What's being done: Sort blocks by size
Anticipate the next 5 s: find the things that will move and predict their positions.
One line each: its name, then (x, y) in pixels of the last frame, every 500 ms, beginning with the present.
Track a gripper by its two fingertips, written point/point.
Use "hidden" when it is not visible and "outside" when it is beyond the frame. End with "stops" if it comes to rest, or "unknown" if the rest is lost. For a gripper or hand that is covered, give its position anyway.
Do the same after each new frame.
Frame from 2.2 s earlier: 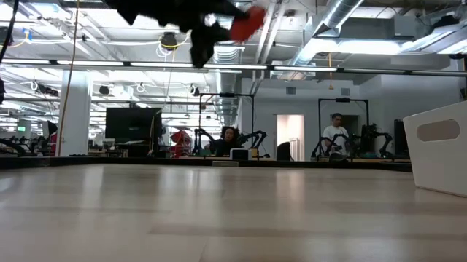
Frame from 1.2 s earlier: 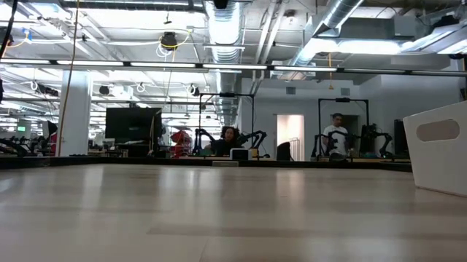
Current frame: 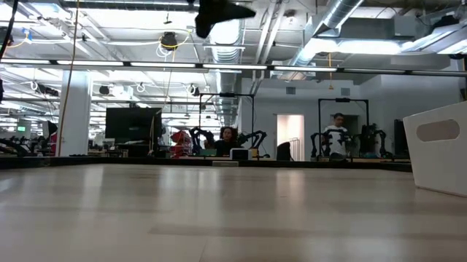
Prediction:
robot's left gripper: (257, 7)/outside (236, 57)/(247, 37) (235, 60)/(246, 43) (235, 61)/(244, 44) (222, 98)/(231, 89) (203, 141)/(211, 138) (220, 148)/(228, 147) (219, 159)/(228, 158) (216, 162)/(225, 155) (228, 140)/(228, 139) (221, 150)/(223, 150)
robot's right gripper: outside outside outside outside outside (283, 36)/(306, 57) (248, 29)/(270, 53) (248, 23)/(272, 50) (251, 18)/(273, 45) (252, 12)/(274, 40) outside/(276, 26)

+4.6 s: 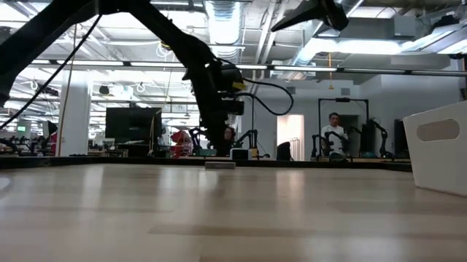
flat wooden block: (220, 165) (221, 166) (222, 166) (226, 146) (270, 72) (304, 13) hidden hidden hidden hidden hidden
robot's left gripper: (223, 149)/(224, 150) (219, 154)/(221, 154) (213, 168)/(213, 168) (214, 158)/(214, 157) (253, 89)/(254, 85) (302, 20)/(306, 9) outside outside outside (286, 47)/(302, 21) (261, 74)/(276, 57)
robot's right gripper: (252, 6)/(273, 35) outside/(276, 26) outside/(276, 26) outside/(317, 23) (333, 6)/(344, 34) outside/(342, 18) outside outside outside outside outside

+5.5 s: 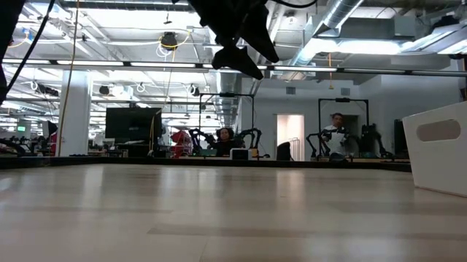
robot's left gripper: (260, 77)/(274, 62) (261, 77)/(274, 60) (254, 10)/outside (176, 17)/outside (142, 49)/(144, 25) (142, 64)/(140, 47) (144, 71)/(144, 61) (141, 86)/(143, 81) (140, 90)/(142, 84) (129, 105)/(132, 100) (124, 111)/(127, 106)
robot's right gripper: outside outside outside (444, 13)/(439, 33) (405, 40)/(406, 53) (363, 35)/(367, 46) (345, 50)/(348, 60) (366, 29)/(365, 38) (368, 62)/(367, 70) (367, 72)/(367, 80) (381, 110)/(380, 113)

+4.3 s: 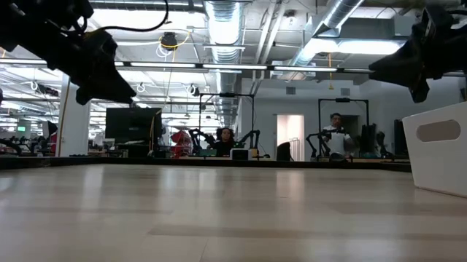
robot's left gripper: (134, 99)/(137, 94) (125, 110)/(127, 106) (124, 111)/(127, 106) (124, 110)/(127, 106) (122, 113)/(124, 108) (120, 100)/(120, 93) (119, 95)/(119, 87) stops
robot's right gripper: (367, 70)/(367, 78) (377, 103)/(377, 106) (381, 109)/(381, 112) stops

